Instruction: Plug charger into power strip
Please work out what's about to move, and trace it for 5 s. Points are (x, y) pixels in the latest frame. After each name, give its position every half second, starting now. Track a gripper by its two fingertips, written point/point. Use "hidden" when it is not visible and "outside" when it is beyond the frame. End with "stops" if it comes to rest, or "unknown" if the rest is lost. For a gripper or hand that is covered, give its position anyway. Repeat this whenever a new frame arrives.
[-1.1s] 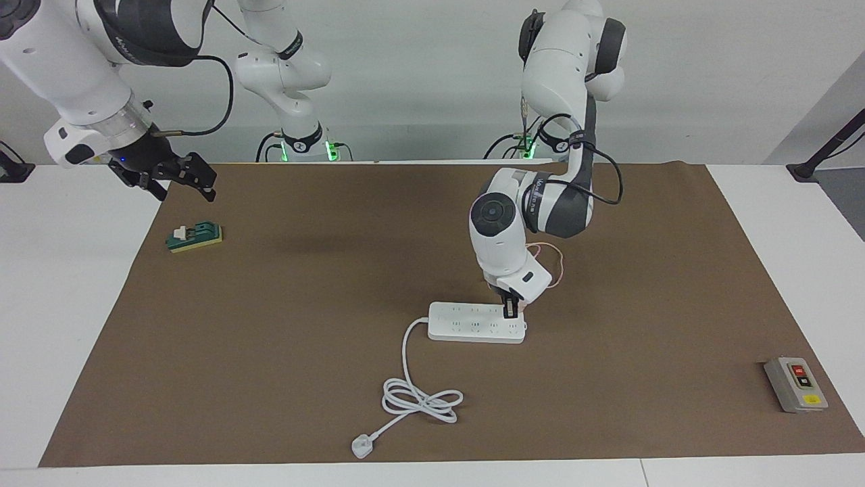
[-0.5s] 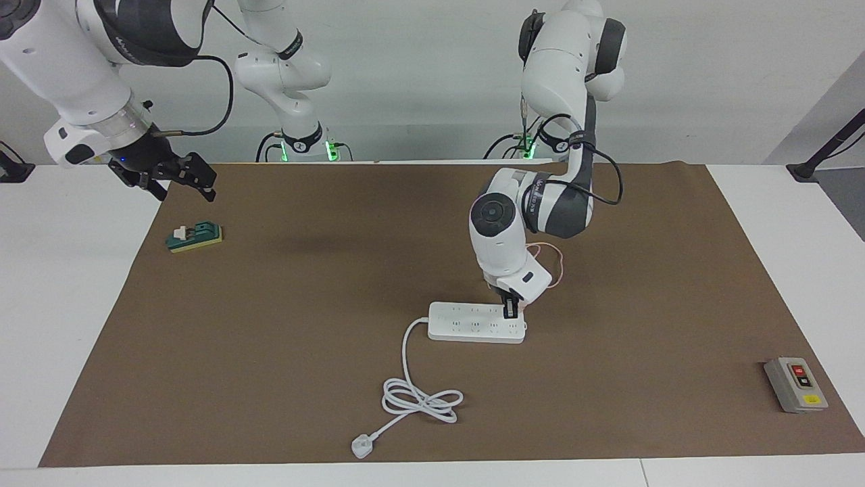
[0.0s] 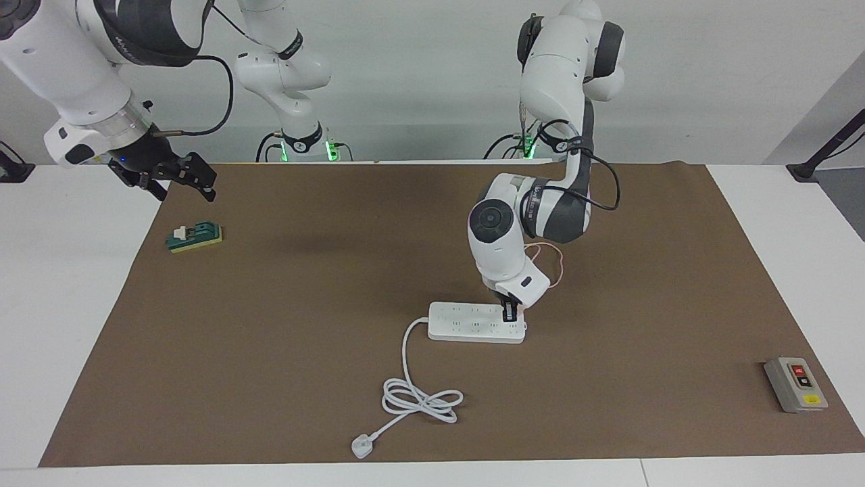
robot's left gripper: (512, 313)/(511, 301) (512, 314)/(511, 301) (512, 314)/(511, 301) (511, 314)/(510, 302) (511, 314)/(510, 302) (511, 315)/(510, 302) (509, 319)/(508, 289) (523, 286)/(526, 255) (606, 227)/(624, 201) (703, 185)/(746, 175) (717, 164)/(762, 159)

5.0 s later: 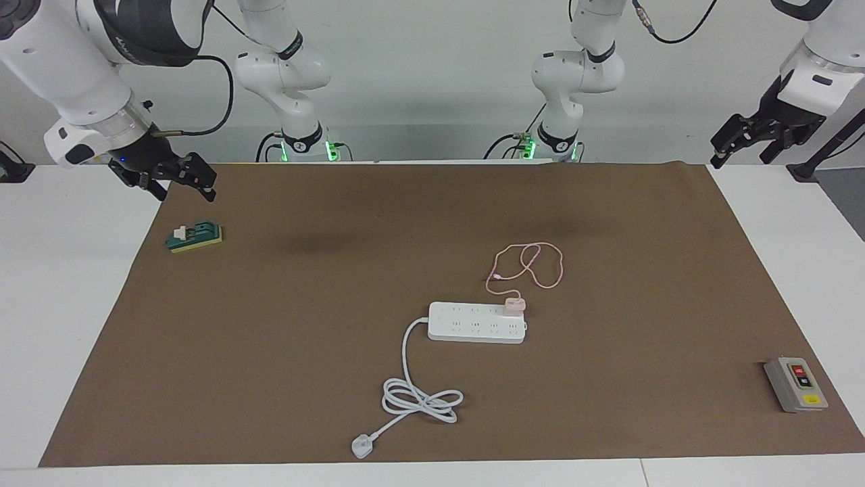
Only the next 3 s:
robot's left gripper: (717, 166)/(762, 161) (726, 157)/(769, 152) (677, 169)/(719, 161) (661, 174)/(702, 168) (652, 185)/(692, 180) stops

